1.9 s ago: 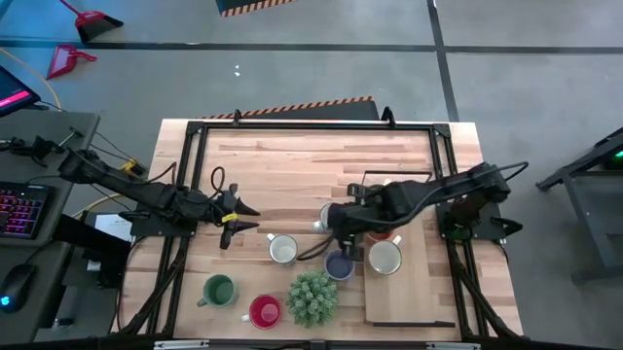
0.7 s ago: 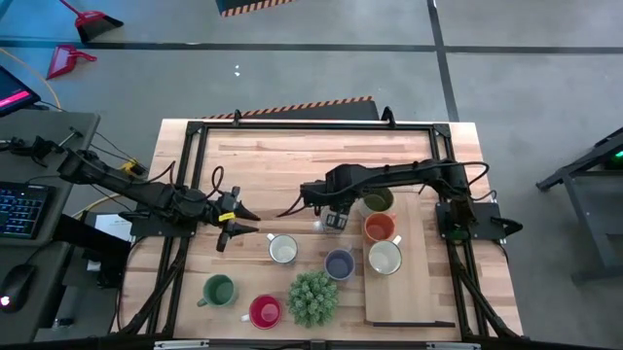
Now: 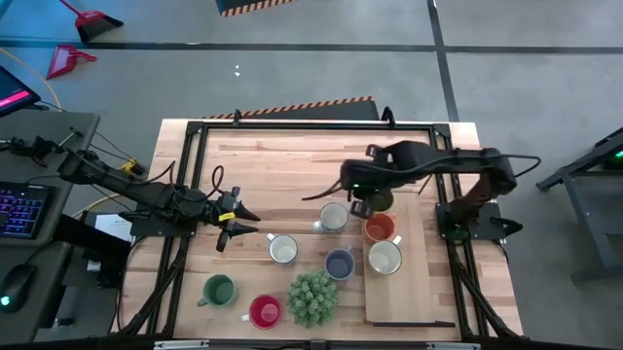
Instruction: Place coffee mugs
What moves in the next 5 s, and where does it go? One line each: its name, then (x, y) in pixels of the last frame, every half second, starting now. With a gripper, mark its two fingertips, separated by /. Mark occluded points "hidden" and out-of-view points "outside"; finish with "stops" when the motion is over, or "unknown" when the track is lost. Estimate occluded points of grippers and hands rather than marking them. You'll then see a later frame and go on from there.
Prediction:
white mug with blue pattern: (332, 219) (332, 219) (332, 219) (332, 219) (332, 219) (332, 219) (332, 219) (328, 214) (343, 203) (366, 201) (375, 203)
robot's right gripper: (356, 189)/(358, 182) (354, 207)/(356, 201) (339, 210)/(341, 204) (335, 208)/(336, 202) (330, 210)/(331, 205) (329, 211)/(331, 205) (331, 212)/(333, 208) (331, 206)/(332, 206) (344, 189)/(344, 189) (388, 192)/(388, 192) (395, 197)/(395, 197)

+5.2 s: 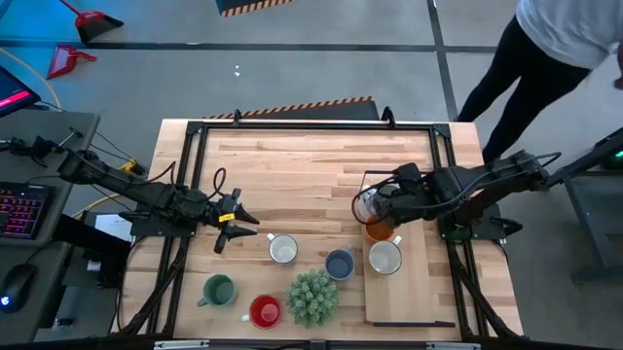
white mug with blue pattern: (376, 202) (380, 210) (397, 237) (412, 279) (406, 291) (403, 299) (397, 300) (392, 301) (388, 302) stops
robot's left gripper: (259, 225)/(257, 233) (255, 236)/(251, 244) (260, 220)/(258, 228) (263, 210)/(262, 218) stops
robot's right gripper: (395, 196)/(395, 196) (400, 205)/(400, 205) (414, 228)/(414, 228) (424, 268)/(424, 268) (416, 281)/(416, 281) (407, 290)/(407, 290) (404, 286)/(404, 286) (398, 289)/(398, 289) (393, 292)/(393, 292) (392, 293)/(395, 289) (395, 293)/(399, 288)

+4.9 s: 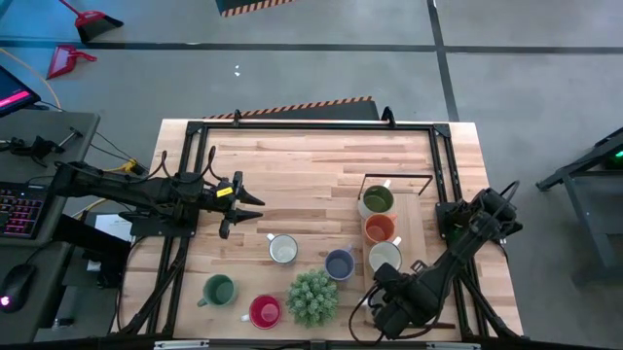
robot's left gripper: (265, 205)/(263, 214) (265, 205)/(263, 214) (265, 205)/(263, 214) (265, 203)/(263, 211) (265, 202)/(263, 210) (264, 208)/(262, 215) (263, 207)/(261, 215) (265, 205)/(263, 213) (274, 203)/(273, 210) (274, 214)/(274, 221) (247, 250)/(246, 257)
robot's right gripper: (395, 295)/(400, 290) (384, 288)/(389, 283) (368, 278)/(372, 272) (368, 281)/(372, 275) (343, 245)/(347, 239) (366, 162)/(373, 158) (401, 149)/(407, 146) (420, 186)/(425, 183) (428, 204)/(433, 201) (425, 201)/(430, 198) (425, 200)/(430, 197)

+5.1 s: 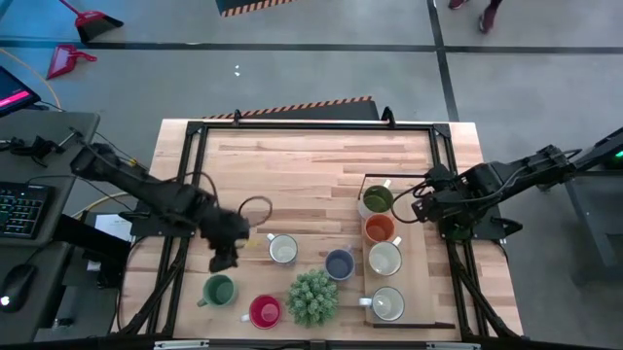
teal green mug: (219, 291) (219, 291) (219, 291) (218, 288) (220, 264) (226, 216) (283, 191) (316, 203) (325, 211) (328, 214) (328, 216)
robot's left gripper: (238, 259)/(238, 266) (216, 270)/(217, 277) (211, 275)/(214, 283) (219, 278)/(221, 283) (215, 256)/(215, 256) (225, 204)/(225, 204) (282, 177)/(283, 177) (317, 191)/(317, 191) (323, 200)/(323, 201) (329, 202)/(329, 202) (328, 206)/(328, 207)
robot's right gripper: (425, 199)/(430, 196) (424, 199)/(430, 195) (424, 199)/(430, 195) (424, 199)/(430, 195) (424, 198)/(429, 195) (417, 192)/(422, 189) (410, 193)/(415, 191) (409, 194)/(414, 191) (405, 195)/(410, 193) (401, 197)/(406, 194) (400, 197)/(405, 195)

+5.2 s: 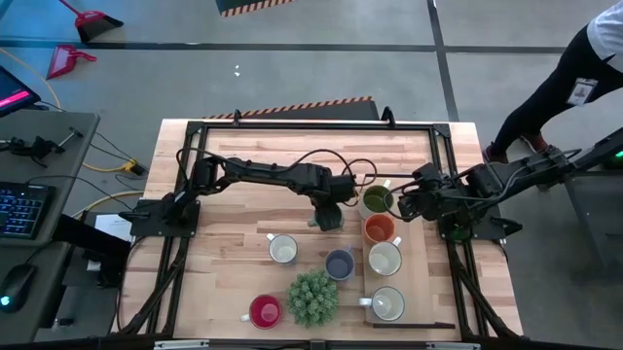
robot's left gripper: (329, 206)/(330, 207) (329, 204)/(330, 207) (328, 194)/(330, 204) (312, 193)/(313, 205) (273, 204)/(272, 217) (236, 242)/(237, 254) (258, 252)/(259, 263) (279, 250)/(278, 261) (282, 257)/(278, 268) (287, 254)/(284, 264) (291, 240)/(291, 241)

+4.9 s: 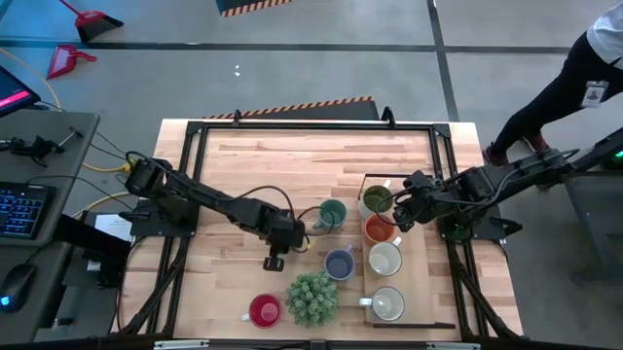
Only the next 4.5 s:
robot's left gripper: (290, 246)/(290, 247) (293, 217)/(293, 217) (298, 198)/(298, 198) (312, 196)/(312, 196) (318, 185)/(318, 185) (326, 184)/(326, 184) (326, 185)/(326, 185) stops

